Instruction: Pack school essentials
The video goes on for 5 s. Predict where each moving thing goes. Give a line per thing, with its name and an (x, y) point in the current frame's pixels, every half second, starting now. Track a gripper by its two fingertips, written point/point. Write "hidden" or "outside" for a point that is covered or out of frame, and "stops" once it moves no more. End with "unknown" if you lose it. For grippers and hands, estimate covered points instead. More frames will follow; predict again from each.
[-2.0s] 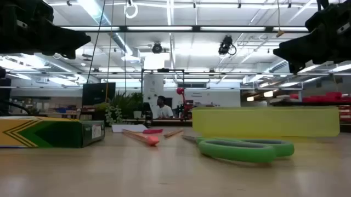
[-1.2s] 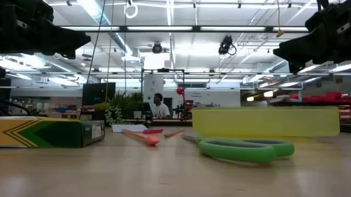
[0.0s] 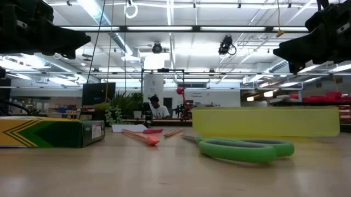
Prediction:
robot's left gripper: (91, 39)/(86, 36) (91, 40)/(87, 33) (96, 66)/(94, 62) (92, 88)/(89, 82) (66, 100)/(61, 94) (25, 99)/(15, 95) outside outside outside outside (4, 135)/outside

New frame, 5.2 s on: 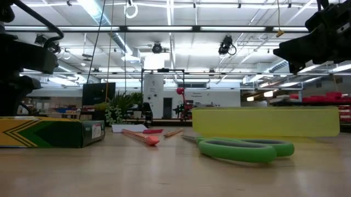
lavender pen: hidden hidden hidden hidden hidden hidden hidden hidden hidden (59, 114) (86, 103)
robot's left gripper: (3, 140)/outside outside outside outside outside outside outside outside outside (15, 120)/(12, 121) (66, 103)/(64, 104)

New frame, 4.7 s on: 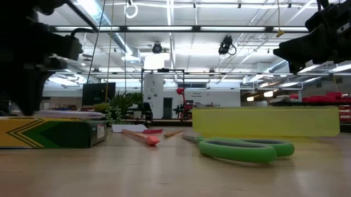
lavender pen: (59, 114) (106, 95) (160, 75) (206, 72) (252, 69) (256, 90) (249, 117) (246, 133) stops
robot's left gripper: (35, 113)/(33, 114) (87, 96)/(85, 97) (145, 77)/(144, 77) (198, 71)/(199, 71) (238, 81)/(239, 81) (219, 113)/(219, 113) (215, 116)/(215, 116) (215, 108)/(215, 108) (194, 90)/(193, 91) (151, 114)/(146, 114) (150, 127)/(137, 127)

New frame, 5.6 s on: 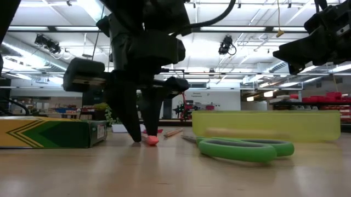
orange pencil with pink eraser cap: (143, 137) (148, 122) (153, 108) (166, 91) (211, 65) (235, 73) (247, 98) (256, 122) (262, 137) stops
translucent yellow pencil case: (267, 126) (267, 126) (267, 126) (267, 126) (267, 126) (267, 126) (264, 126) (261, 127) stops
robot's left gripper: (152, 142)/(137, 144) (140, 146)/(139, 146) (142, 126)/(142, 126) (192, 86)/(191, 86) (242, 47)/(243, 46) (263, 48)/(263, 47) (267, 76)/(269, 75) (254, 83)/(257, 81) (214, 95)/(215, 95) (183, 106)/(185, 107) (176, 110)/(181, 109)

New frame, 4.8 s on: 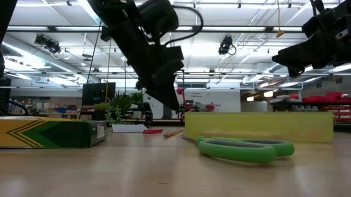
plain orange pencil: (173, 133) (173, 133) (166, 132) (157, 132) (148, 131) (147, 131) (147, 131) (146, 131) (145, 131) (143, 129) (143, 127)
white paper card: (129, 128) (129, 128) (127, 128) (125, 128) stops
flat red eraser: (153, 131) (153, 131) (151, 131) (148, 131) stops
robot's left gripper: (175, 109)/(178, 109) (176, 120)/(184, 121) (173, 128)/(183, 128) (170, 136)/(172, 136) (173, 133)/(173, 133) (181, 112)/(181, 112) (177, 119)/(181, 120) (178, 131)/(184, 132) (181, 139)/(181, 140) (182, 128)/(182, 128) (184, 122)/(185, 122)

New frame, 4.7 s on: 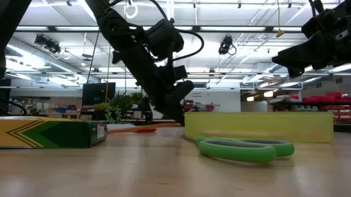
lavender pen: (241, 135) (241, 135) (241, 135) (241, 135) (241, 135) (241, 135) (241, 135) (241, 135) (233, 135) (224, 135) (224, 135)
orange pencil with pink eraser cap: (262, 137) (262, 137) (262, 137) (262, 137) (262, 137) (262, 137) (262, 137) (262, 137) (254, 137) (246, 137) (246, 137)
plain orange pencil: (142, 128) (144, 126) (163, 107) (183, 88) (208, 74) (226, 71) (232, 84) (237, 95) (230, 102) (227, 114) (229, 115)
translucent yellow pencil case: (259, 127) (259, 127) (259, 127) (259, 127) (259, 127) (259, 127) (259, 127) (259, 127) (250, 126) (240, 127) (240, 127)
robot's left gripper: (184, 123)/(184, 123) (190, 117)/(190, 117) (210, 95)/(210, 95) (231, 68)/(232, 67) (248, 39)/(249, 39) (274, 28)/(275, 28) (290, 39)/(291, 39) (289, 52)/(290, 51) (285, 70)/(287, 69) (291, 91)/(292, 90) (290, 98)/(292, 97)

